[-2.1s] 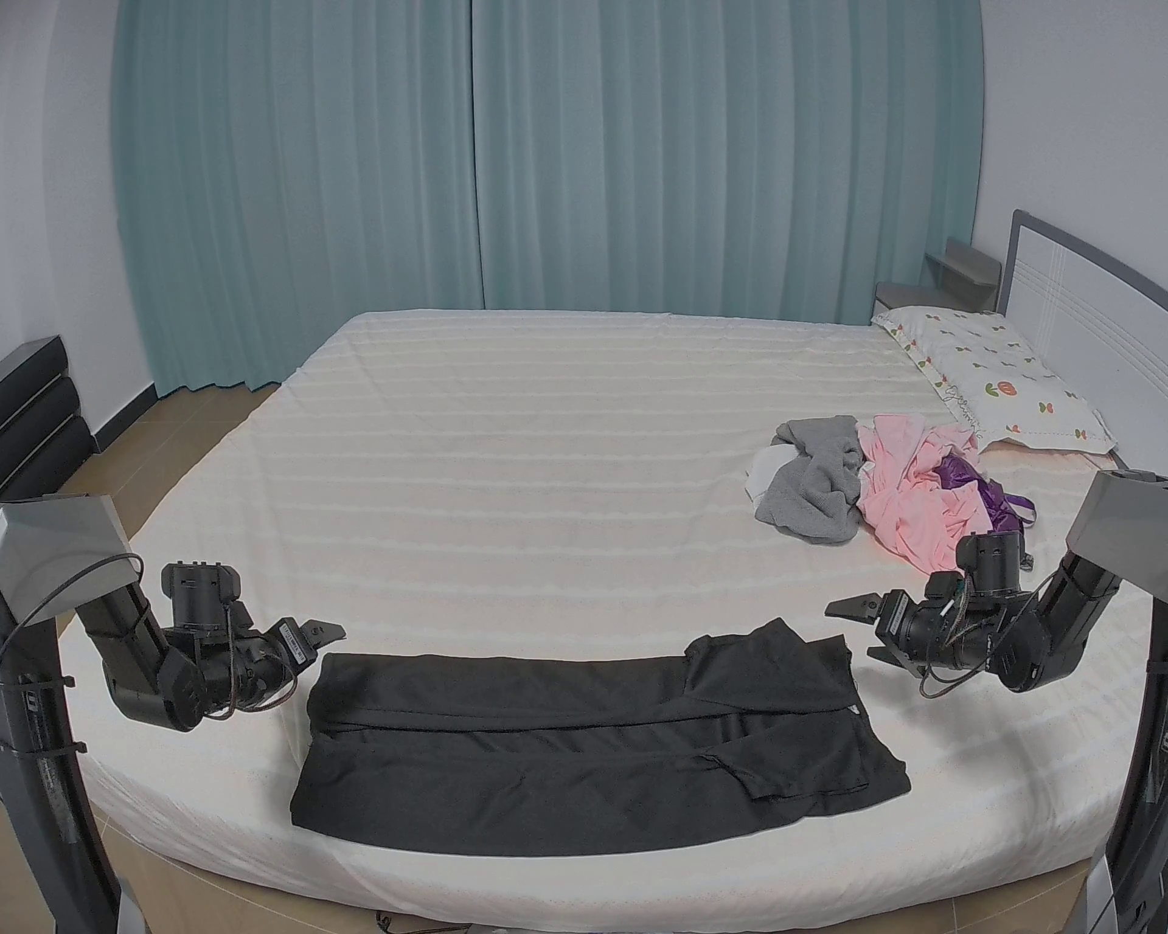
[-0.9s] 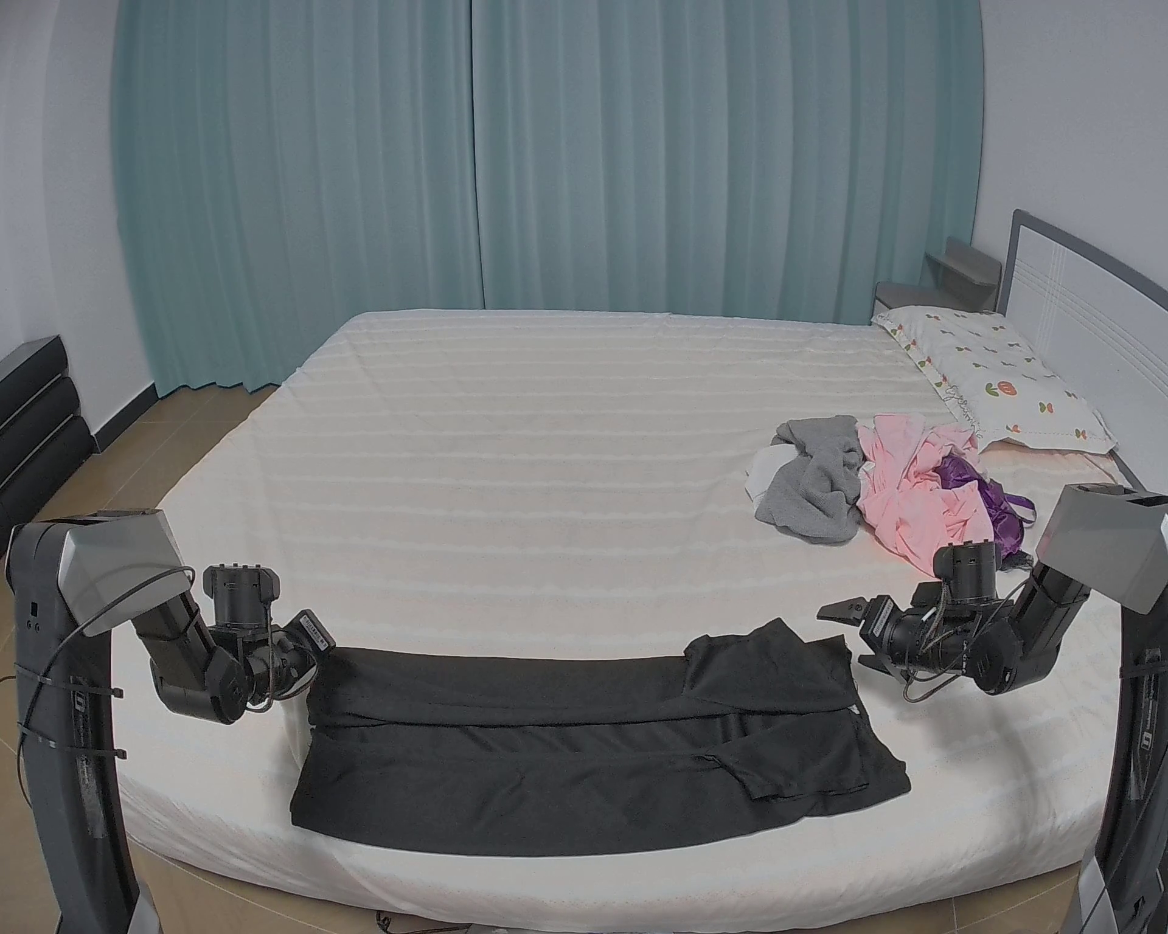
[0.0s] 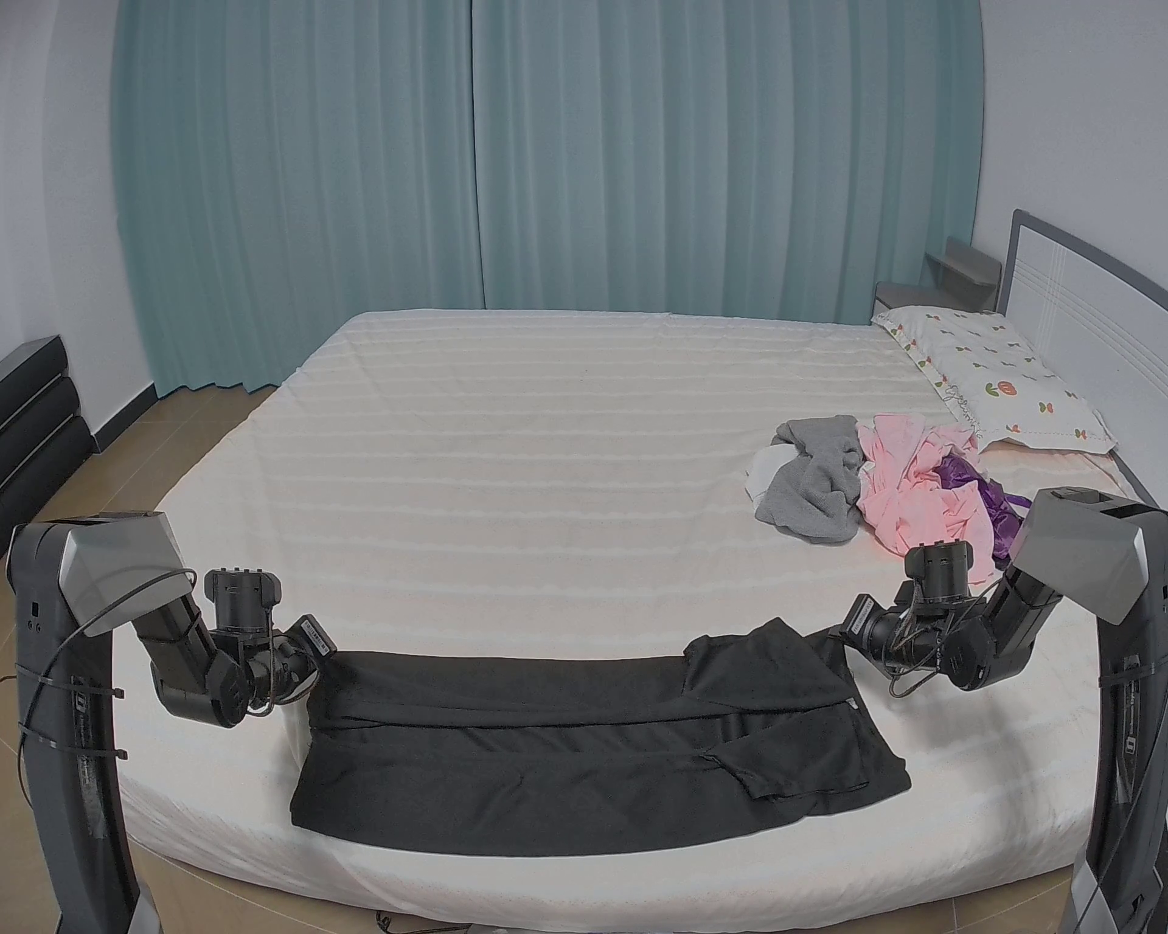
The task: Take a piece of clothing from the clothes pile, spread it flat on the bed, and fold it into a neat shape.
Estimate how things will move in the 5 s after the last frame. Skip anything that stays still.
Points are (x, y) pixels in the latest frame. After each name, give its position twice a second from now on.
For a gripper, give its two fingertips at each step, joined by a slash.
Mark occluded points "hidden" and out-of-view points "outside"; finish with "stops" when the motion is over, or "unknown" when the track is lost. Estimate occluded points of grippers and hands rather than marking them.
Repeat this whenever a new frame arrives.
robot's left gripper: (319, 648)/(322, 646) (306, 662)/(337, 633) (294, 667)/(332, 612) (290, 664)/(327, 608) (290, 665)/(327, 609) (290, 664)/(327, 608) (290, 664)/(327, 608) (288, 669)/(327, 614) (297, 697)/(347, 647) (303, 711)/(358, 664) (331, 696)/(334, 694)
robot's right gripper: (836, 633)/(839, 636) (829, 623)/(850, 642) (812, 579)/(856, 621) (775, 622)/(826, 651) (775, 639)/(826, 664) (805, 665)/(808, 667) (820, 666)/(823, 667) (841, 686)/(844, 686) (836, 697)/(855, 700) (815, 672)/(872, 707) (811, 677)/(868, 719)

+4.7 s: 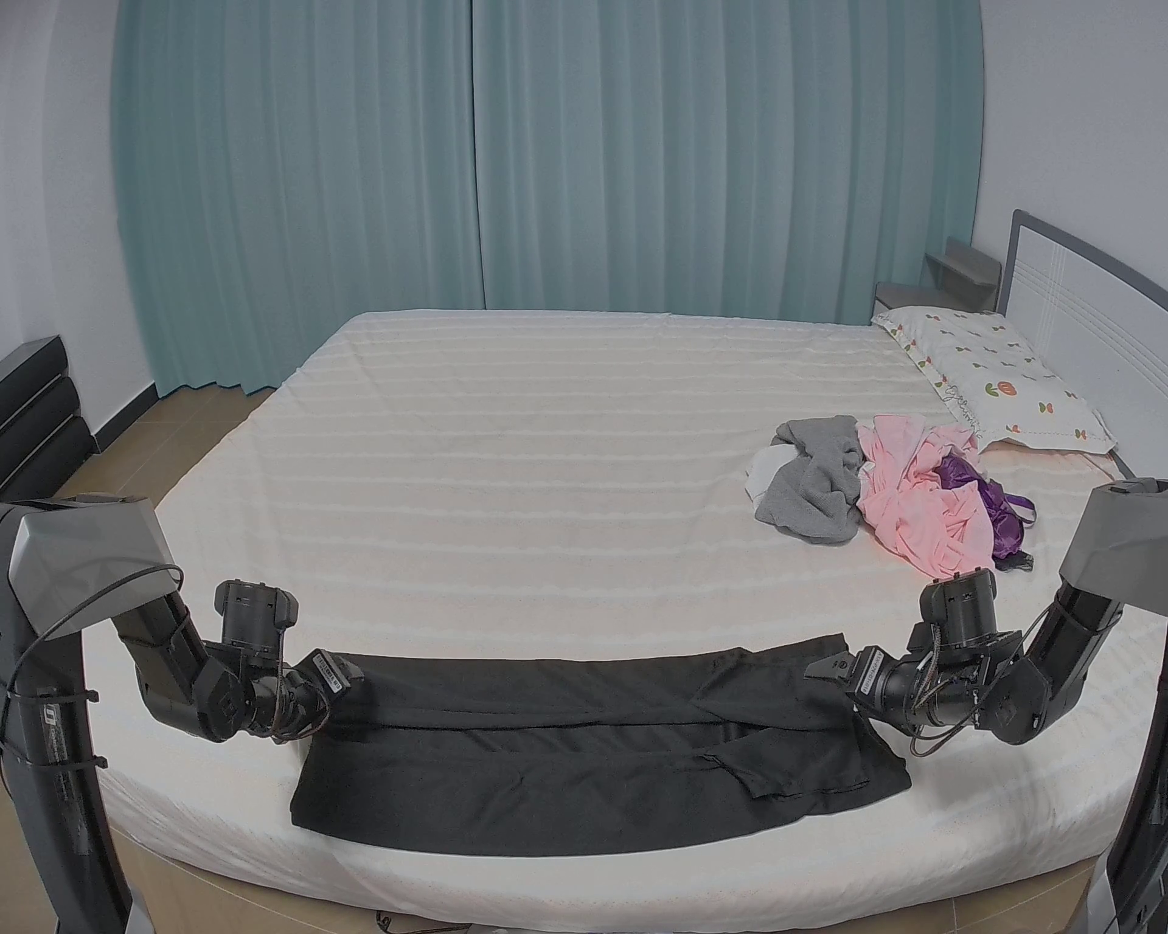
robot's left gripper: (311, 713)/(358, 674) (327, 686)/(330, 683) (325, 676)/(328, 674) (324, 671)/(327, 668) (319, 646)/(322, 643) (318, 598)/(321, 595) (315, 643)/(318, 640) (316, 702)/(327, 696) (296, 680)/(355, 639) (329, 660)/(358, 641) (327, 654)/(331, 651)
robot's right gripper: (812, 673)/(868, 711) (813, 678)/(869, 723) (800, 679)/(854, 721) (836, 693)/(839, 695) (842, 641)/(845, 644) (834, 561)/(837, 564) (839, 610)/(842, 612) (837, 680)/(843, 683) (816, 634)/(868, 679) (818, 628)/(864, 680) (816, 625)/(862, 676)

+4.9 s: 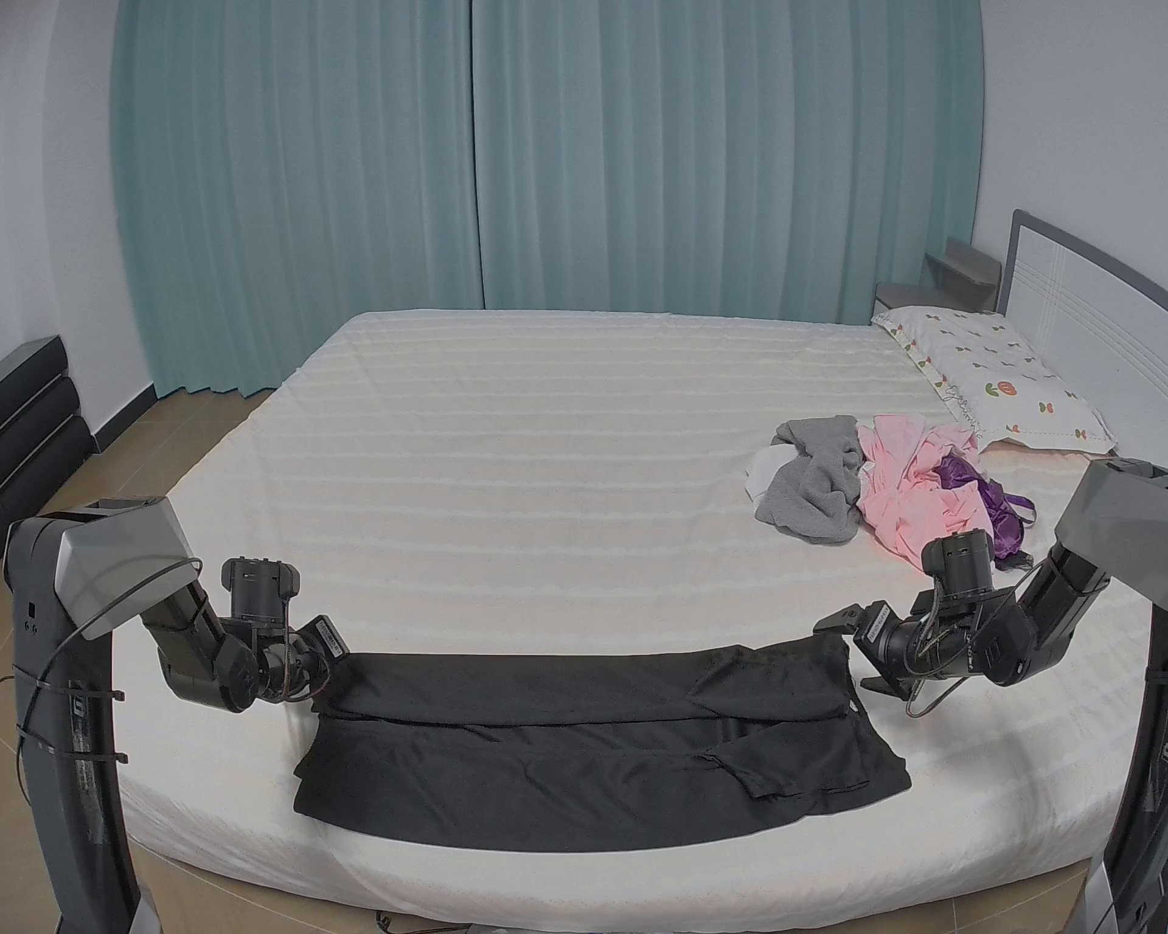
black T-shirt: (597, 744) (597, 744) (597, 744) (597, 744) (597, 744) (597, 714) (597, 699) (597, 676) stops
robot's left gripper: (327, 652)/(331, 650) (327, 653)/(330, 651) (329, 659)/(332, 657) (327, 665)/(336, 657) (294, 685)/(346, 638) (295, 700)/(348, 653) (292, 727)/(344, 678) (292, 733)/(343, 685) (313, 711)/(354, 679) (327, 718)/(330, 716) (299, 731)/(354, 688)
robot's right gripper: (818, 631)/(863, 682) (815, 613)/(860, 662) (841, 638)/(844, 641) (842, 628)/(856, 643) (839, 609)/(873, 668) stops

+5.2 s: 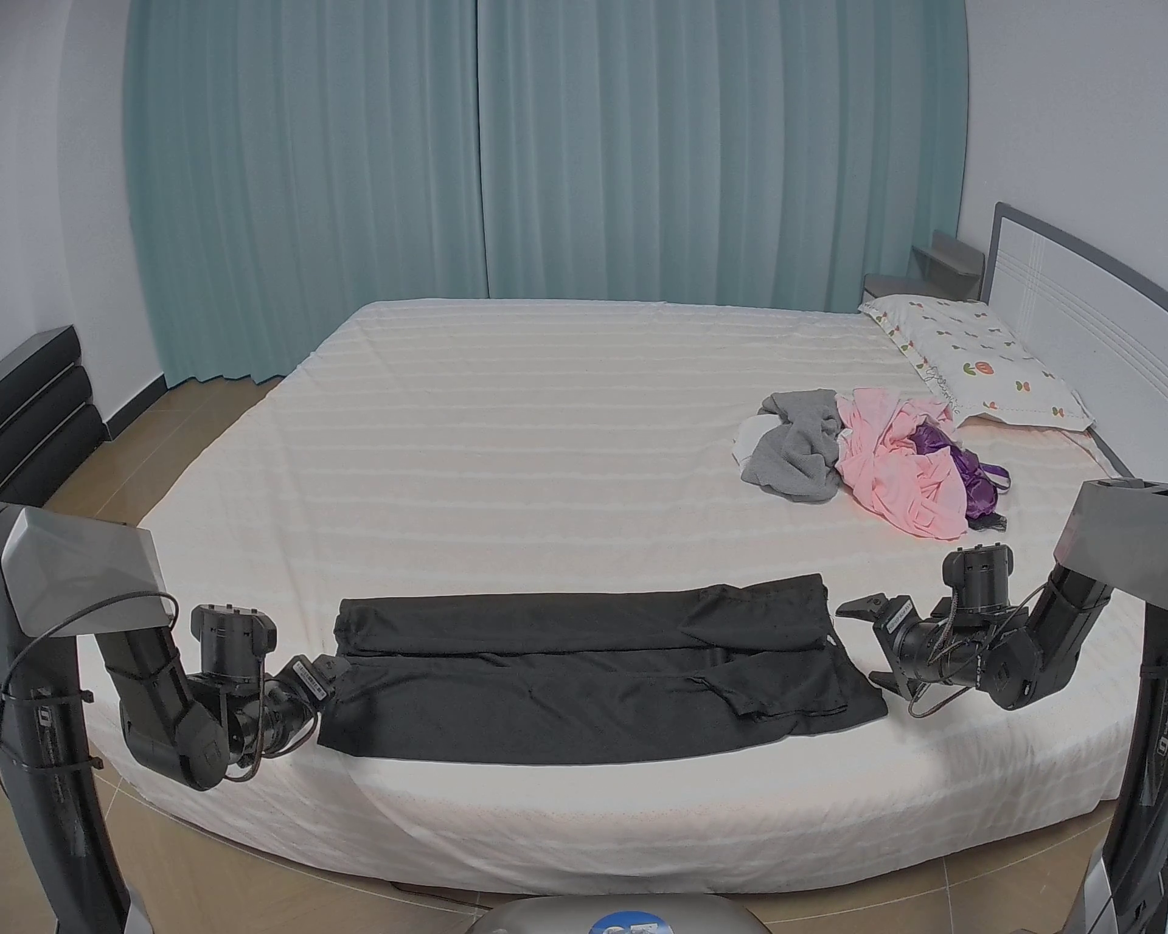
black T-shirt: (595, 671) (595, 693) (595, 694) (595, 695) (595, 695) (595, 695) (595, 695) (597, 695) (597, 687) (596, 674) (576, 672)
robot's left gripper: (295, 715)/(345, 665) (301, 678)/(350, 625) (323, 656)/(381, 620) (330, 655)/(390, 623) (326, 665)/(389, 641) (337, 675)/(402, 655) (366, 670)/(373, 668) (364, 662)/(369, 660) (364, 654)/(369, 652) (367, 635)/(372, 632) (371, 612)/(375, 609)

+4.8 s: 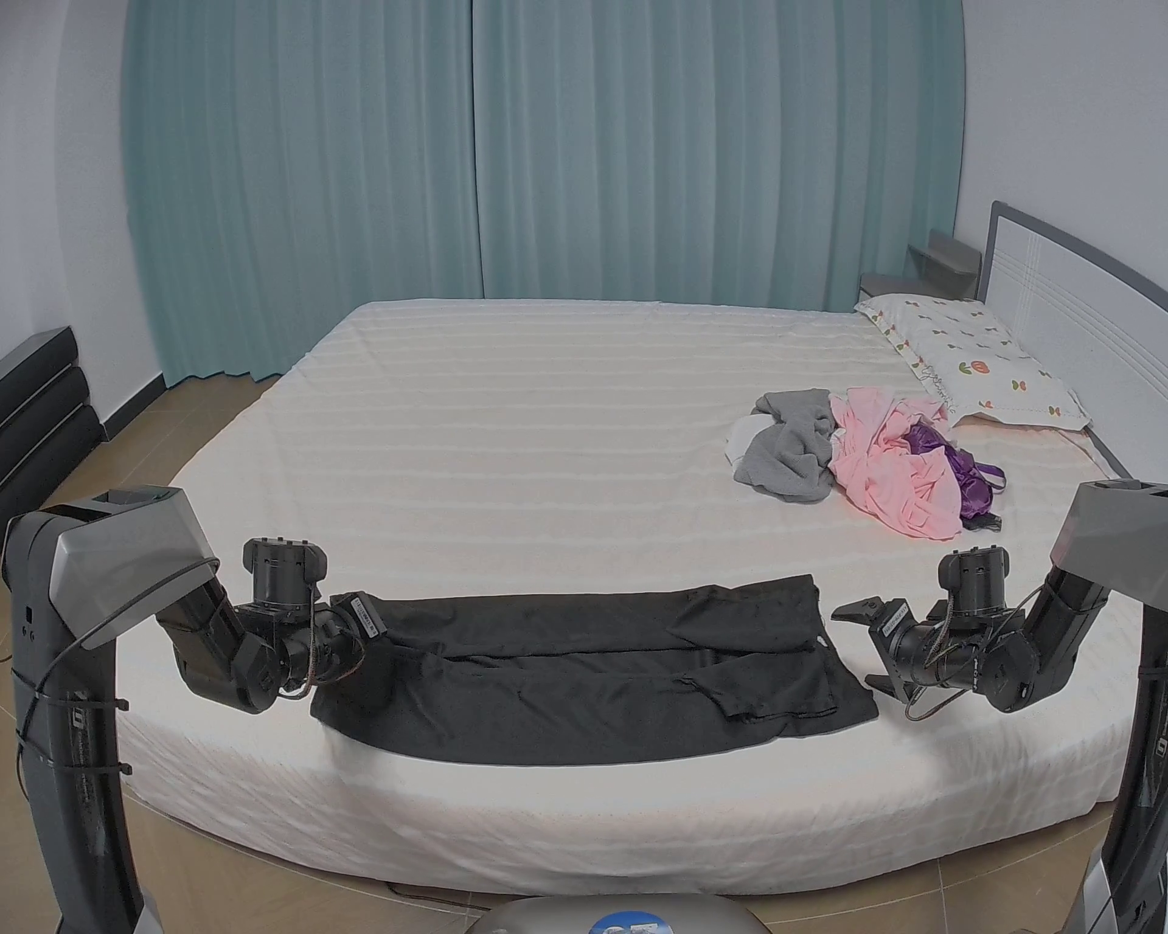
black T-shirt: (591, 673) (553, 671) (521, 666) (507, 676) (506, 684) (507, 684) (558, 684) (609, 684) (662, 686) (712, 692) (714, 695)
robot's left gripper: (369, 624)/(373, 621) (382, 596)/(387, 593) (454, 575)/(460, 573) (531, 592)/(538, 589) (542, 617)/(617, 588) (483, 635)/(558, 589) (415, 672)/(462, 603) (392, 686)/(434, 618) stops
robot's right gripper: (839, 616)/(870, 677) (839, 615)/(870, 677) (839, 616)/(870, 677) (838, 616)/(870, 677) (839, 616)/(870, 677) (839, 616)/(870, 678) (839, 616)/(871, 677) (832, 613)/(865, 674) (755, 627)/(809, 680) (702, 658)/(783, 681) (740, 692)/(762, 695)

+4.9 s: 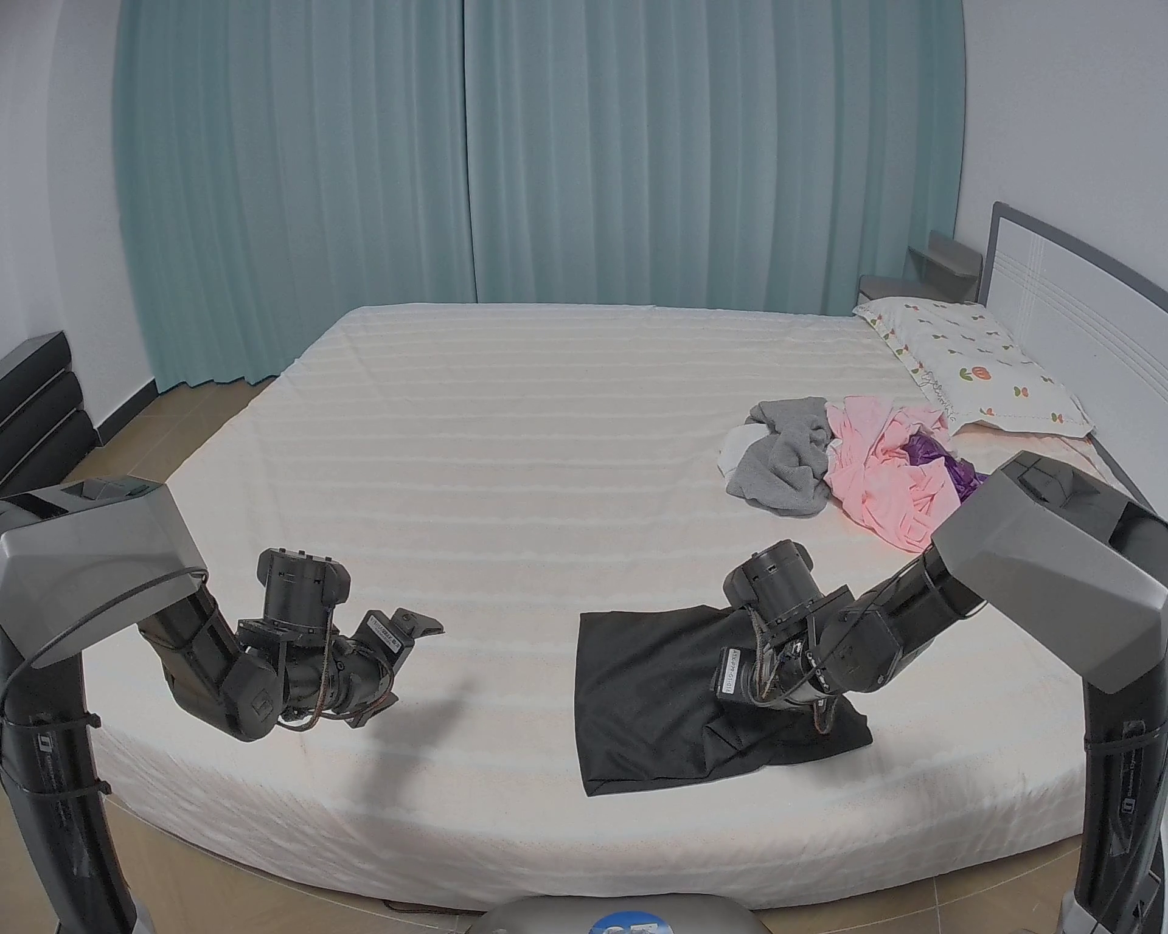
robot's left gripper: (394, 693)/(437, 626) (394, 693)/(437, 626) (394, 693)/(437, 626) (394, 693)/(437, 626) (395, 693)/(438, 627) (401, 684)/(445, 618) (459, 645)/(514, 588) (533, 624)/(596, 575) (560, 635)/(624, 591) (585, 623)/(588, 621) (547, 600)/(551, 597)
robot's right gripper: (720, 685)/(775, 694) (785, 691)/(789, 692) (855, 715)/(860, 716) (870, 706)/(898, 710) (833, 636)/(897, 669) (796, 584)/(851, 624) (816, 604)/(818, 606) (826, 592)/(828, 594) (829, 588)/(832, 591) stops

